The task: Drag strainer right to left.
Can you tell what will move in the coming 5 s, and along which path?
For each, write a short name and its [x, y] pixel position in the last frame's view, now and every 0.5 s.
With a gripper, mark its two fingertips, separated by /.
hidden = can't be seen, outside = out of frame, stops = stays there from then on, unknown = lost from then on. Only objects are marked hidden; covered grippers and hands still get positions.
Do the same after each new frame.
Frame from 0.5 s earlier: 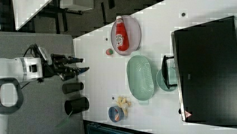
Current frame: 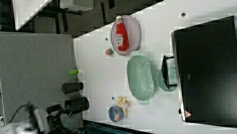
green strainer: [140, 78] [140, 78] [140, 78] [140, 78] [140, 78] [136, 76] [131, 80] [124, 84] [117, 82] [111, 81] [105, 80]
robot gripper: [81, 108]/[85, 130] [102, 95]/[106, 114] [123, 82]/[127, 98] [136, 72]/[140, 87] [139, 68]/[142, 83] [134, 69]/[136, 82] [128, 72]/[130, 85] [122, 75]/[123, 88] [115, 74]/[116, 87] [109, 73]/[110, 85] [103, 72]/[104, 84]

